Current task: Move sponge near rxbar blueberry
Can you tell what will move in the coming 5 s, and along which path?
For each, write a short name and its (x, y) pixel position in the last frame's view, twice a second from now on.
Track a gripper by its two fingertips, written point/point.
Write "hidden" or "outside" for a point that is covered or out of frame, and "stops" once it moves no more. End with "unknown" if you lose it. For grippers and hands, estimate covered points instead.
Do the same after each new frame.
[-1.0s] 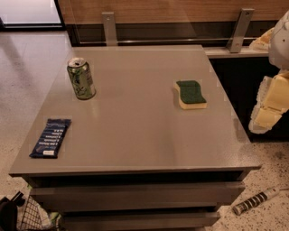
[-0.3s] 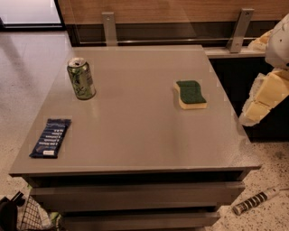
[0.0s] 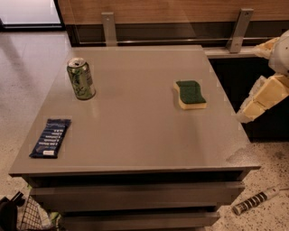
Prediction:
green and yellow sponge: (190, 94) (190, 94) (190, 94) (190, 94) (190, 94) (190, 94) (190, 94) (190, 94) (183, 97) (181, 96) (178, 96)
robot gripper: (240, 119)/(253, 50) (232, 112)/(259, 54) (221, 108)/(257, 62) (218, 109)/(254, 67) (211, 111)/(246, 72) (199, 114)/(233, 79) (185, 117)/(217, 84) (179, 117)/(207, 88) (177, 109)/(194, 92) (175, 108)/(192, 92) (174, 108)/(190, 92)

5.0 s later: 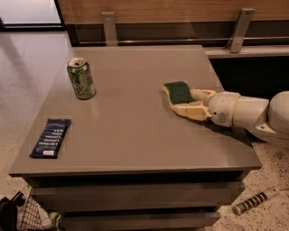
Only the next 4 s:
green and yellow sponge: (178, 96) (174, 91) (170, 87) (148, 96) (125, 105) (107, 113) (97, 117) (87, 121) (85, 121)
robot gripper: (174, 108)/(190, 92) (170, 104)/(186, 87) (167, 101)/(182, 82) (142, 111)/(160, 91) (118, 120)/(139, 100) (99, 128)/(121, 107) (91, 132)/(111, 111) (82, 135)/(100, 114) (79, 135)/(98, 114)

